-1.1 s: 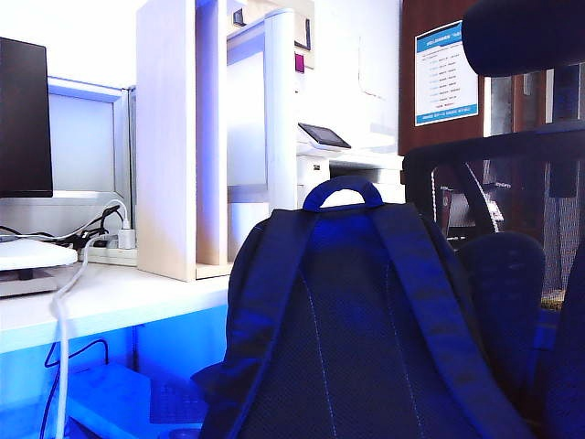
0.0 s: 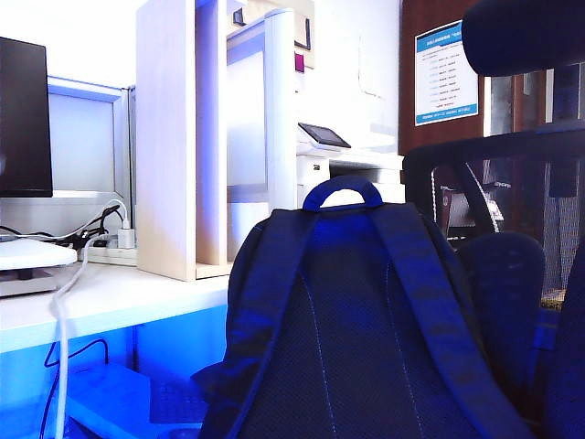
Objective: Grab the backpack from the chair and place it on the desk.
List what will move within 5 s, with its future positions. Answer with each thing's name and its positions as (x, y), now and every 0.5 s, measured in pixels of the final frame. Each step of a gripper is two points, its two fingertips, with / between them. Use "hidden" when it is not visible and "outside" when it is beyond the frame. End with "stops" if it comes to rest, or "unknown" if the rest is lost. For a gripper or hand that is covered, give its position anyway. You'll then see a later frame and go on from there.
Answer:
dark backpack: (353, 349) (353, 349) (353, 349) (353, 349) (353, 349) (353, 337) (291, 242) (176, 124) (10, 132) (37, 263) (55, 294)
left gripper: outside outside (126, 46)/(85, 80) (195, 128)/(162, 151) (269, 215)/(245, 226) (290, 220)/(271, 225) outside outside outside outside outside
right gripper: outside outside outside outside (494, 57)/(560, 100) (494, 64)/(561, 106) (502, 53)/(570, 96) (511, 32)/(581, 78) outside outside outside

